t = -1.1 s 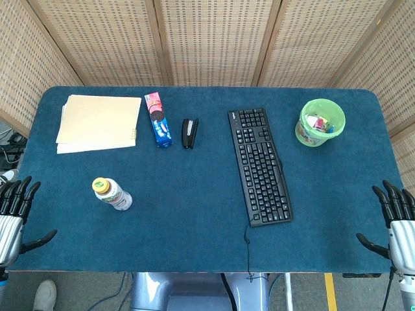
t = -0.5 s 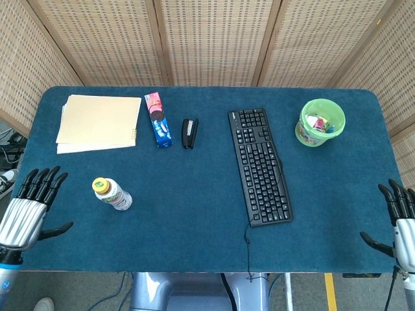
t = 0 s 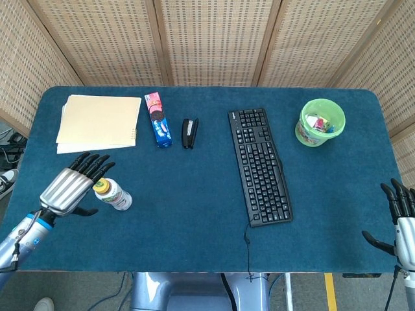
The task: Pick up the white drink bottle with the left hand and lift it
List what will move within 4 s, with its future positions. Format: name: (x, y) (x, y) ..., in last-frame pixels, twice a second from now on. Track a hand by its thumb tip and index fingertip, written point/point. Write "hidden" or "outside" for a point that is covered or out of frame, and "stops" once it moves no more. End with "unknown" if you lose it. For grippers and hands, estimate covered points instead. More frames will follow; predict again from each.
white drink bottle with yellow cap: (113, 194) (113, 194) (113, 194) (121, 187) (152, 176) (199, 175) (222, 173) (223, 168) (223, 168)
left robot hand: (98, 210)/(115, 163) (109, 207)/(125, 168) (110, 204)/(120, 174) (118, 197)/(122, 172) (148, 187)/(152, 160) (195, 187)/(202, 158) (218, 186)/(224, 156) (222, 182)/(226, 150) (220, 183)/(224, 150)
right robot hand: (362, 231)/(381, 184) (364, 231)/(384, 183) (366, 230)/(386, 183) (356, 228)/(374, 180) (320, 218)/(333, 168) (269, 200)/(277, 149) (235, 201)/(238, 151) (218, 190)/(229, 154) (220, 185)/(230, 157)

